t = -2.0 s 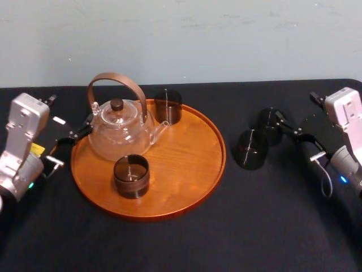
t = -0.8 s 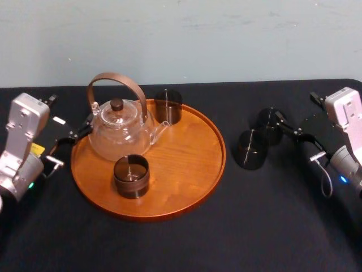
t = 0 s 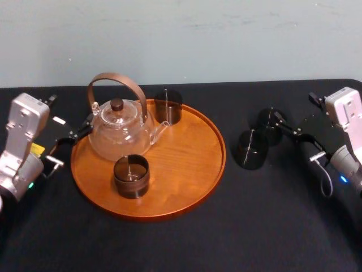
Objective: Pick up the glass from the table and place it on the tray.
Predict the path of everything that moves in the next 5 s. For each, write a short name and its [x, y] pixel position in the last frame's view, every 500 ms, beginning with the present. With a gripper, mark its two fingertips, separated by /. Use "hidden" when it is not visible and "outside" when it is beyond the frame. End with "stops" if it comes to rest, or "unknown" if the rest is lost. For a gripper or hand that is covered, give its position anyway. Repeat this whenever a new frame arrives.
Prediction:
robot's right gripper: [278, 110]/[310, 93] [272, 117]/[304, 99] [263, 131]/[293, 111] [256, 146]/[285, 127] [253, 155]/[281, 137] [252, 156]/[280, 139] [249, 149]/[275, 133] [248, 151]/[273, 136] [242, 153]/[267, 138] [238, 152]/[263, 136] [235, 152]/[259, 136]

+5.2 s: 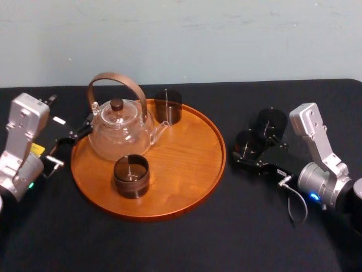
smoked glass cup: [249, 148] [249, 148] [249, 148] [249, 148] [249, 146] [243, 141] [226, 138] [206, 147] [193, 155] [187, 160] [184, 162]
robot's right gripper: [235, 151]/[259, 136] [235, 151]/[259, 136] [235, 151]/[258, 136] [235, 150]/[257, 136] [236, 150]/[257, 135] [234, 142]/[256, 126] [212, 142]/[234, 124] [189, 151]/[210, 132] [178, 159]/[199, 140] [171, 165]/[191, 145] [169, 168]/[189, 148]

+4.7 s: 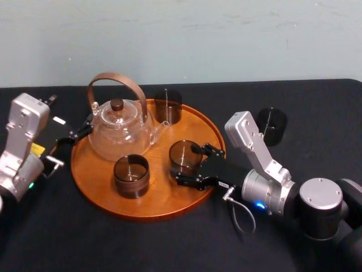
robot's right gripper: [170, 166]/[191, 146] [169, 168]/[189, 148] [168, 168]/[191, 146] [183, 151]/[207, 128] [213, 133]/[239, 112] [243, 133]/[271, 115] [267, 140]/[295, 124] [286, 142]/[315, 128] [289, 134]/[318, 122] [276, 131]/[304, 118] [269, 127]/[296, 115]

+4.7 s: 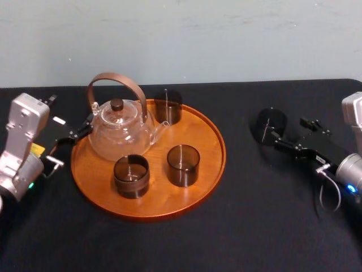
smoked glass cup: [270, 126] [270, 126] [270, 126] [269, 126] [268, 126] [267, 126] [266, 126] [265, 126] [264, 121] [253, 113] [235, 112]
robot's right gripper: [274, 131]/[301, 118] [266, 126]/[292, 114] [262, 123]/[288, 111] [261, 124]/[287, 112] [258, 123]/[284, 111] [258, 123]/[283, 111] [259, 122]/[282, 111] [259, 122]/[282, 111] [258, 115]/[280, 104] [247, 109]/[269, 96] [212, 109]/[234, 94]

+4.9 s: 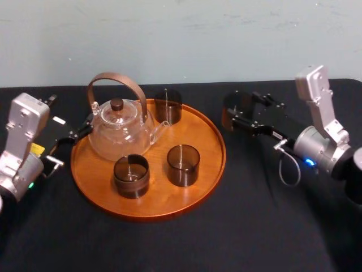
smoked glass cup: [238, 111] [225, 114] [213, 117] [201, 120] [198, 124] [197, 128] [196, 132] [195, 134] [198, 136] stops
robot's right gripper: [226, 108]/[248, 93] [203, 110]/[224, 95] [196, 113]/[217, 97] [192, 116]/[213, 100] [190, 120]/[210, 104] [189, 124]/[209, 108] [188, 128]/[208, 112] [187, 131]/[207, 115] [188, 131]/[208, 116] [187, 133]/[210, 115] [191, 127]/[214, 109]

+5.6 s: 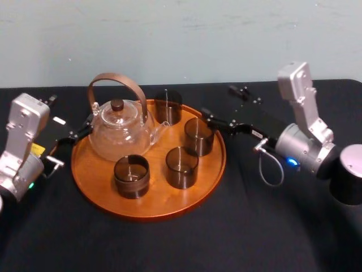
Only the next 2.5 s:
robot's right gripper: [203, 106]/[229, 86] [237, 102]/[266, 83] [271, 107]/[302, 91] [265, 119]/[295, 103] [258, 121]/[287, 104] [258, 121]/[287, 104]

